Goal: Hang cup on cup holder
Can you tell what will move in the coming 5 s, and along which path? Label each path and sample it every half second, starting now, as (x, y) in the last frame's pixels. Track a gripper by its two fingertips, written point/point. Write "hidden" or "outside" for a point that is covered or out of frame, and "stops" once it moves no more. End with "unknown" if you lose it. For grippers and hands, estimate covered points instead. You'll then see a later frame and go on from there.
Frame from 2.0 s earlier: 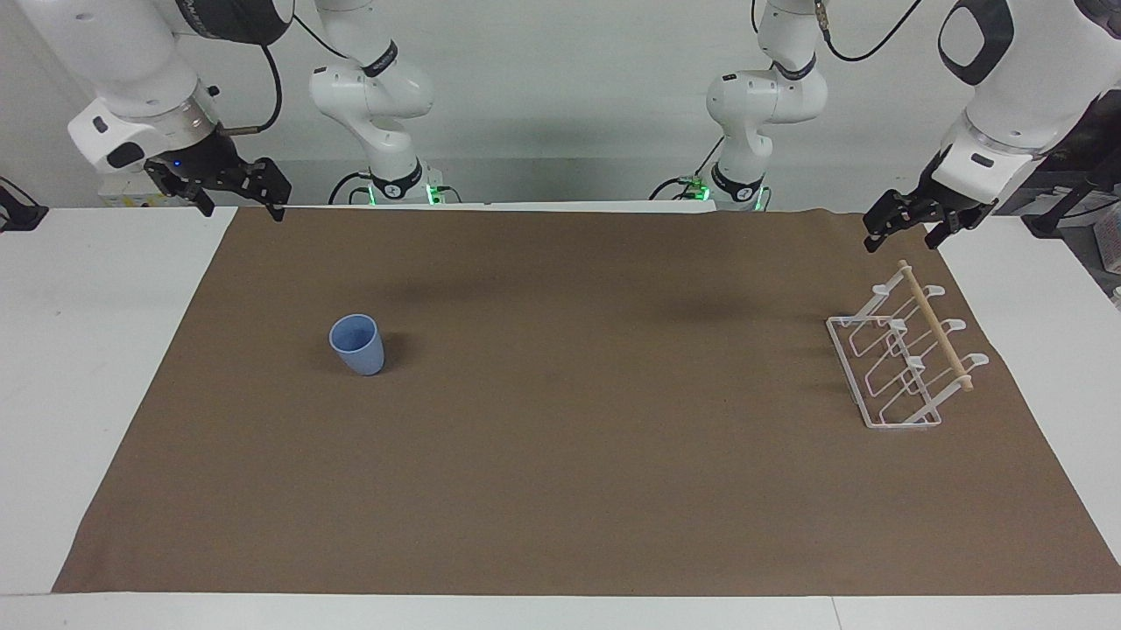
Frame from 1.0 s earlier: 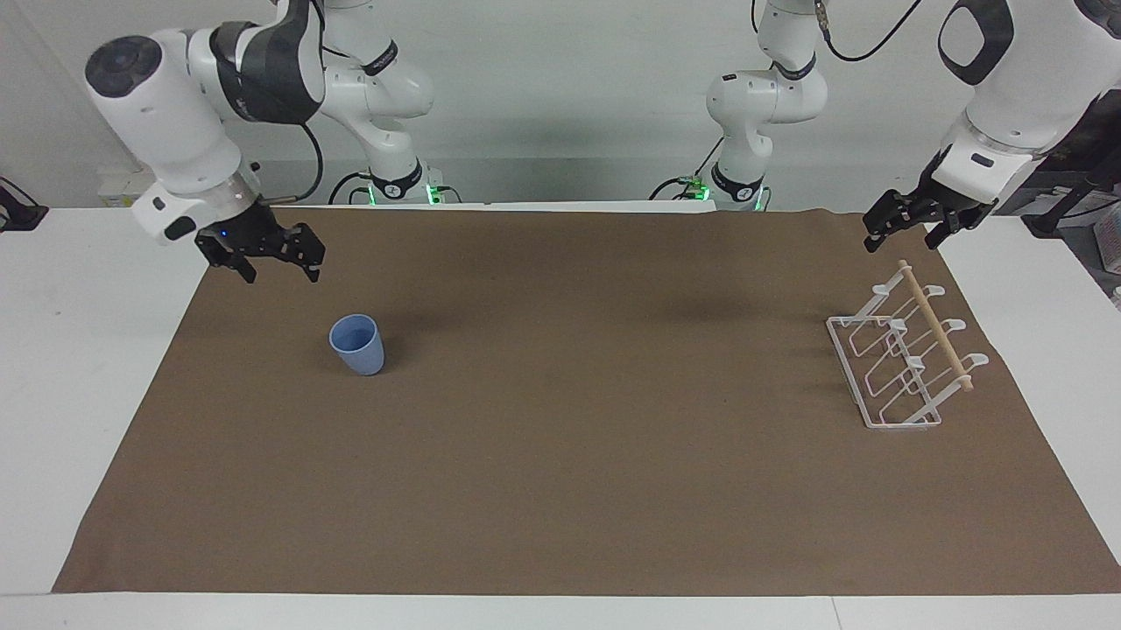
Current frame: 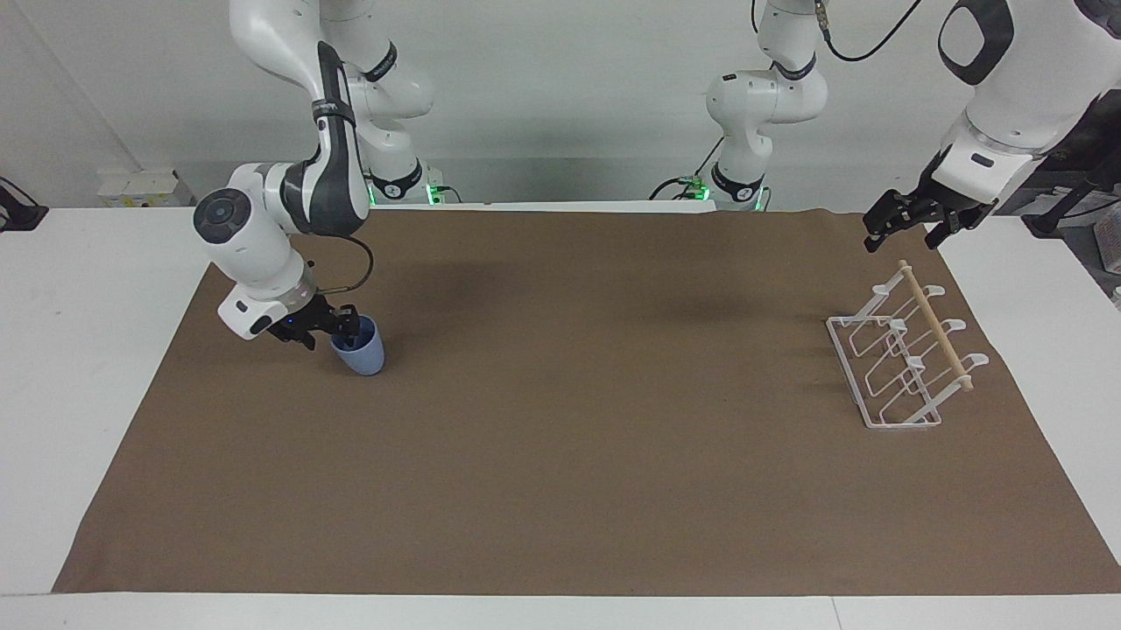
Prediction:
blue cup: (357, 345) (357, 346) (403, 320) (529, 276) (629, 250) (672, 250) stops
robot's left gripper: (873, 246)/(929, 242) (873, 246)/(929, 242) (873, 246)/(929, 242) (873, 244)/(929, 241) (840, 241)/(890, 228) (780, 263)/(799, 230) (767, 271)/(762, 232) (715, 271)/(711, 231) (699, 278)/(692, 238) (686, 284)/(679, 245) (679, 284)/(674, 252)
robot's right gripper: (313, 345)/(352, 342) (334, 345)/(337, 345) (377, 323)/(379, 322) (502, 283)/(504, 282) (604, 258)/(606, 256) (650, 255)/(651, 254) stops

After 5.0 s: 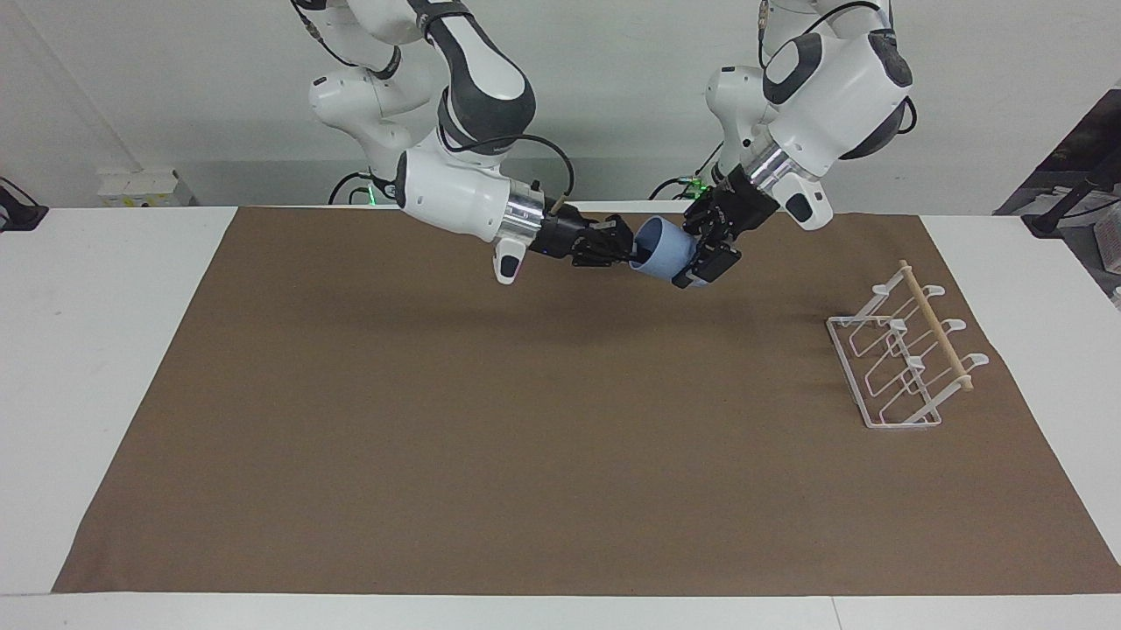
blue cup: (669, 250) (667, 250) (711, 267) (825, 281) (951, 305) (975, 343) (953, 348) (939, 347) (940, 356) (933, 365) (895, 378)
robot's left gripper: (679, 284)/(674, 252) (673, 282)/(669, 251) (710, 293)/(706, 261) (837, 303)/(828, 269) (983, 318)/(971, 280) (1002, 367)/(993, 324) (971, 375)/(962, 333) (955, 370)/(946, 329) (958, 380)/(949, 339) (951, 387)/(944, 347) (936, 385)/(932, 334)
robot's right gripper: (647, 259)/(649, 258) (638, 265)/(652, 255) (495, 281)/(527, 256) (339, 307)/(391, 299) (234, 254)/(299, 258) (220, 225)/(285, 231) stops

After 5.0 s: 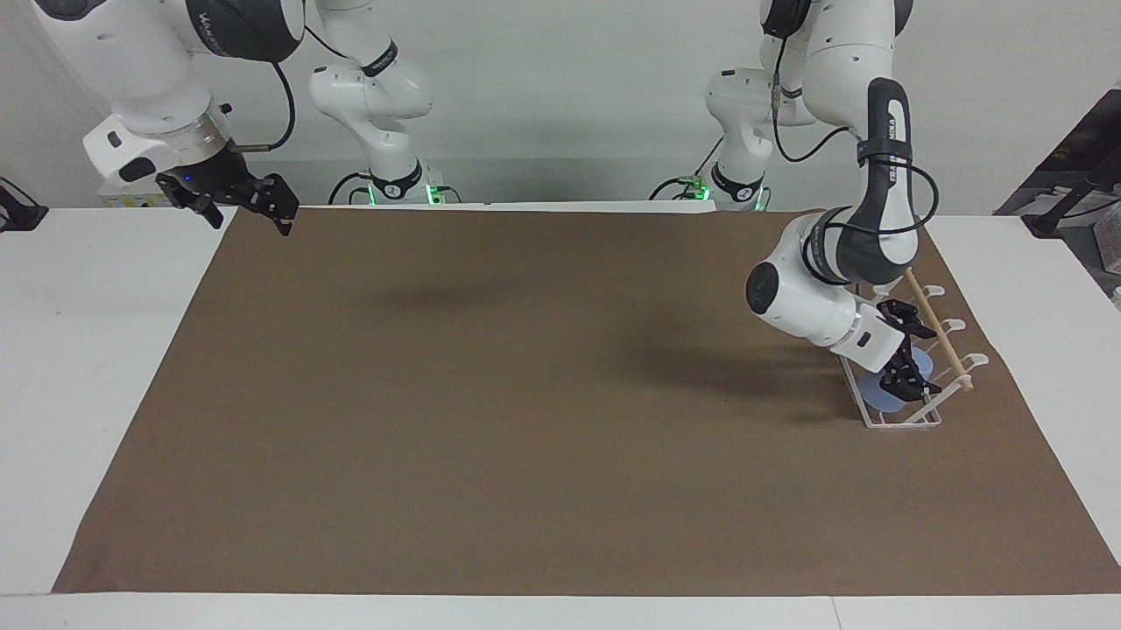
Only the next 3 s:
robot's left gripper: (938, 387)/(933, 337) (944, 368)/(946, 315) (935, 357)/(950, 308) (879, 312)/(919, 282) (877, 269)/(936, 263) (884, 247)/(943, 241) (877, 251)/(935, 245)

